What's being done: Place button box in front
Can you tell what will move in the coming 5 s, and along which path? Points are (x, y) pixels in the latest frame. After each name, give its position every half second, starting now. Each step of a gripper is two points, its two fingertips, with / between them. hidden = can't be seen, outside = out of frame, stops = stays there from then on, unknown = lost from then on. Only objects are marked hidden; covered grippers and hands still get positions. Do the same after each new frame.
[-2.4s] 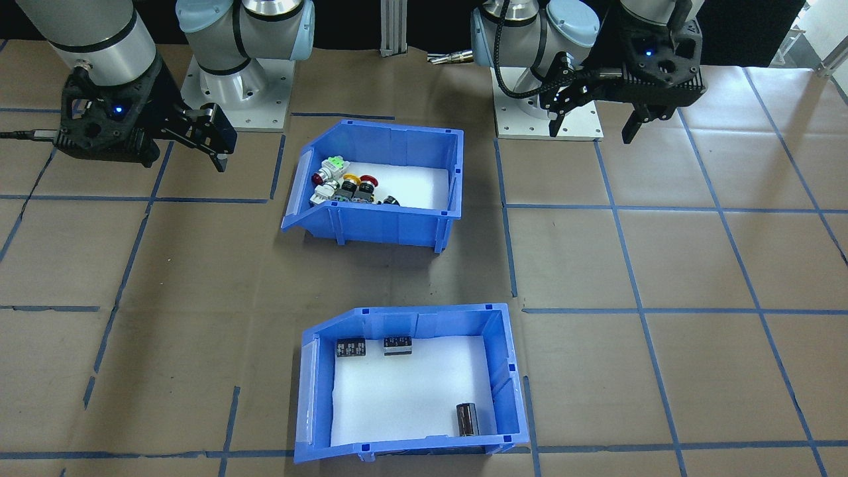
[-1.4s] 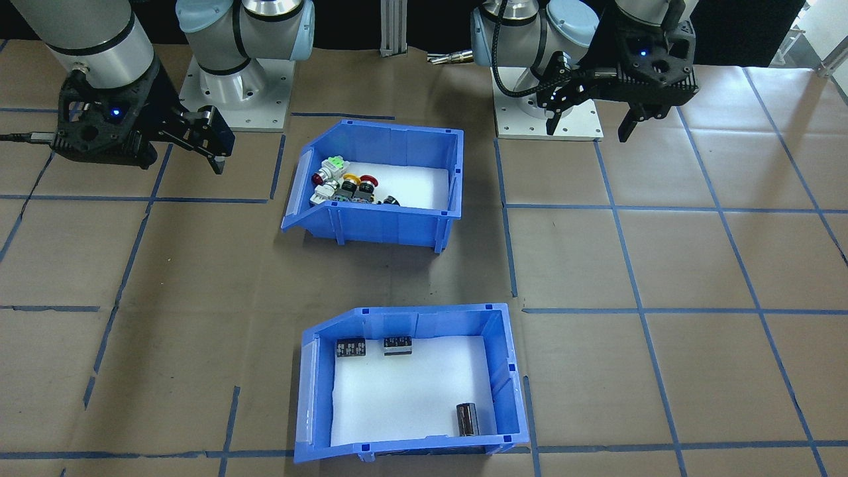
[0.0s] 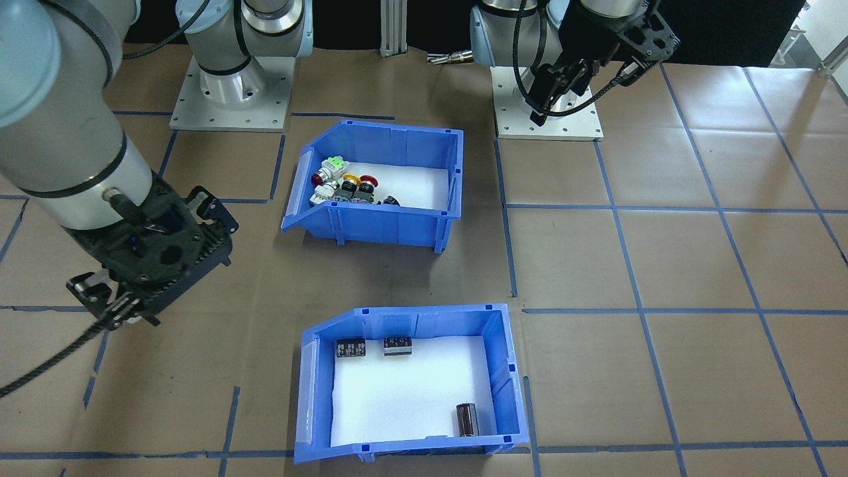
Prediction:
blue bin with push buttons: (376, 184) (376, 184) (376, 184) (376, 184) (376, 184) (376, 184) (376, 184) (376, 184) (381, 186) (403, 197) (433, 214)
blue bin with black capacitors: (411, 382) (411, 382) (411, 382) (411, 382) (411, 382) (411, 382) (411, 382) (390, 390) (346, 395) (220, 390) (113, 369)
robot's left gripper: (575, 94)/(539, 121) (510, 67)/(495, 103) (464, 79)/(455, 114) (430, 98)/(423, 132) (416, 107)/(409, 142) (414, 115)/(407, 150) (413, 124)/(407, 153) (408, 136)/(403, 156) (391, 142)/(391, 142) (390, 145)/(390, 145) (436, 167)/(436, 167)
robot's right gripper: (223, 262)/(157, 317) (318, 289)/(282, 353) (400, 297)/(390, 359) (441, 299)/(441, 356) (436, 292)/(436, 346) (430, 292)/(428, 337) (428, 314)/(427, 325) (425, 325)/(425, 327) (388, 333)/(388, 336) (263, 345)/(262, 347) (138, 301)/(137, 302)

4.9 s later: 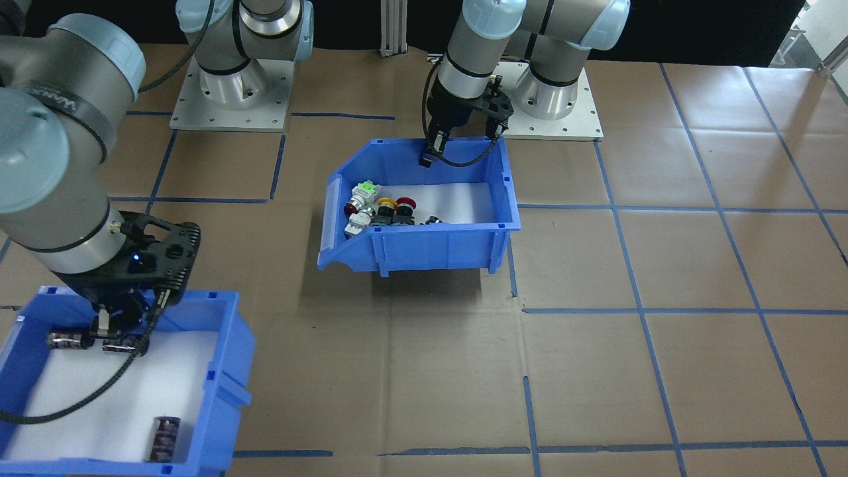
blue bin with push buttons: (420, 205) (482, 248) (448, 318) (401, 384) (384, 382) (368, 381) stops
blue bin with black capacitors: (119, 386) (87, 305) (76, 278) (70, 262) (73, 259) (75, 256) (105, 227) (174, 210) (221, 203) (261, 197) (292, 197)
robot's left gripper: (424, 163)/(424, 163) (482, 198)/(482, 198) (482, 277)/(482, 277) (407, 325)/(406, 326) (386, 295)/(369, 343) (399, 295)/(379, 341) (488, 247)/(468, 293) (610, 188)/(564, 215) (635, 141)/(576, 150) (625, 139)/(566, 144) (624, 131)/(565, 135)
robot's right gripper: (156, 315)/(156, 317) (108, 243)/(107, 244) (96, 208)/(95, 209) (93, 204)/(92, 206) (94, 203)/(94, 205) (96, 200)/(95, 201) (126, 173)/(126, 174) (197, 158)/(197, 160) (252, 152)/(252, 153) (289, 148)/(289, 150) (329, 158)/(329, 159)

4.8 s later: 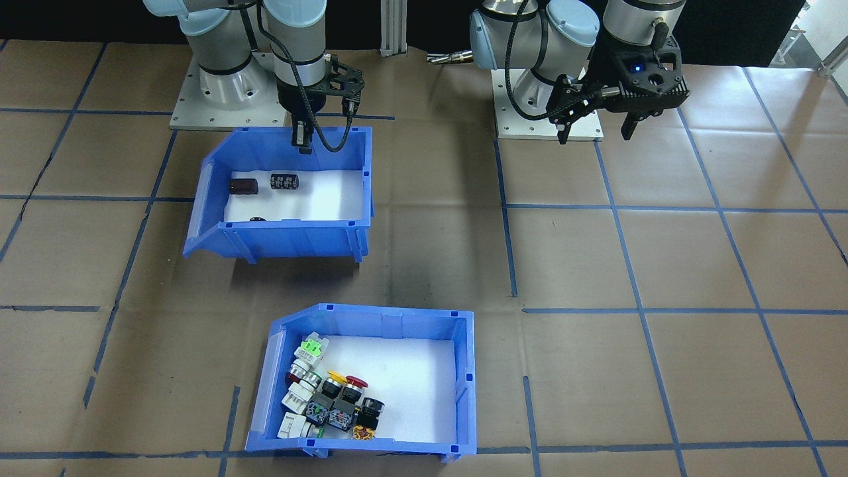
blue bin with black capacitors: (282, 195) (302, 198) (323, 202) (341, 206) (342, 208) stops
robot's right gripper: (307, 150)/(307, 151) (347, 164)/(347, 165) (355, 165)/(355, 166) (361, 161)/(361, 166) (366, 145)/(363, 179) (363, 139)/(358, 173) (330, 134)/(311, 168) (275, 147)/(222, 174) (237, 179)/(169, 185) (233, 180)/(168, 178) (223, 179)/(157, 174)

